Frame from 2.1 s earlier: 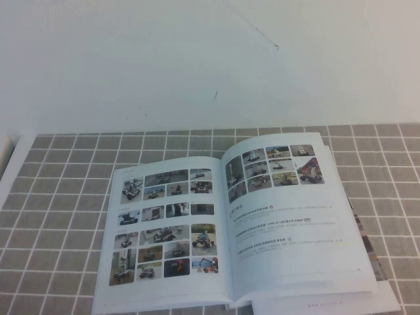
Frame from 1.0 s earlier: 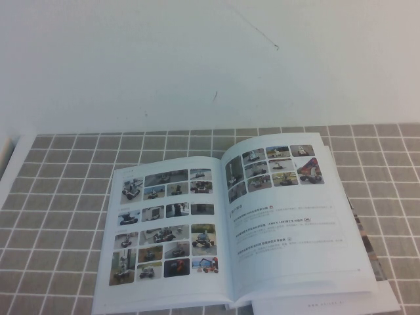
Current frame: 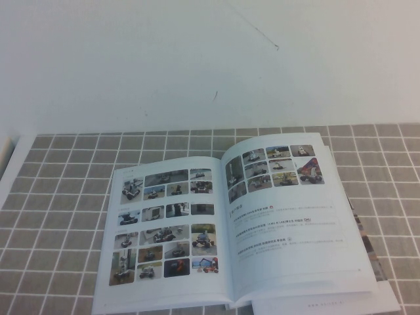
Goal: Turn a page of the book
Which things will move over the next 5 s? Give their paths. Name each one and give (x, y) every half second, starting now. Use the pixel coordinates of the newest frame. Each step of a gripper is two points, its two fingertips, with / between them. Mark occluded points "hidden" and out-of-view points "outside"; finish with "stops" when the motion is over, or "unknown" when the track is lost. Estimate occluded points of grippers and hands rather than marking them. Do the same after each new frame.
robot's left gripper: outside outside outside outside outside outside (82, 182)/(82, 182) (149, 216)/(149, 216) (154, 240)/(154, 240) stops
robot's right gripper: outside outside outside outside outside outside outside (361, 183)/(361, 183) (330, 201)/(344, 197) (322, 199)/(340, 195) (323, 192)/(342, 191)

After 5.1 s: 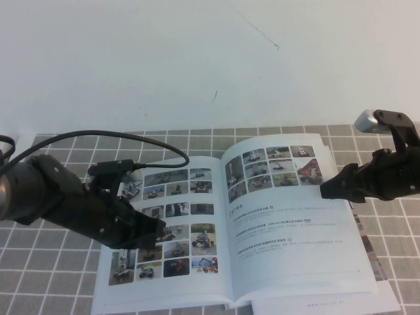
book page: (292, 217) (283, 206) (275, 194) (273, 193) (289, 205) (267, 193) (245, 188) (217, 192) (180, 209) (165, 228) (166, 234)
robot's left gripper: (154, 242)/(154, 242) (154, 242)/(154, 242) (154, 242)/(154, 242) (154, 242)/(154, 242) (154, 243)/(154, 243) (154, 242)/(154, 242) (154, 218)/(154, 218) (137, 142)/(137, 142) (172, 162)/(172, 162) (204, 227)/(204, 227) (201, 256)/(201, 256)
robot's right gripper: (323, 192)/(342, 191) (312, 201)/(329, 202) (281, 154)/(292, 158) (276, 158)/(286, 161) (308, 171)/(325, 173) (280, 152)/(290, 160) (248, 143)/(256, 150) (208, 156)/(217, 160) (200, 137)/(208, 143) (266, 203)/(268, 202) (289, 247)/(289, 247)

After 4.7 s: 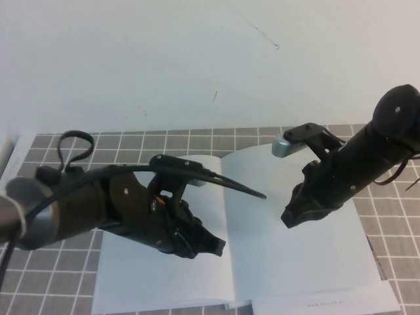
robot's left gripper: (203, 242)/(203, 242) (202, 253)/(202, 253) (172, 194)/(172, 194) (21, 188)/(21, 188) (40, 308)/(40, 308) (47, 312)/(47, 312) (27, 313)/(27, 313) outside stops
robot's right gripper: (285, 219)/(285, 219) (289, 251)/(289, 251) (341, 152)/(341, 152) outside outside outside stops

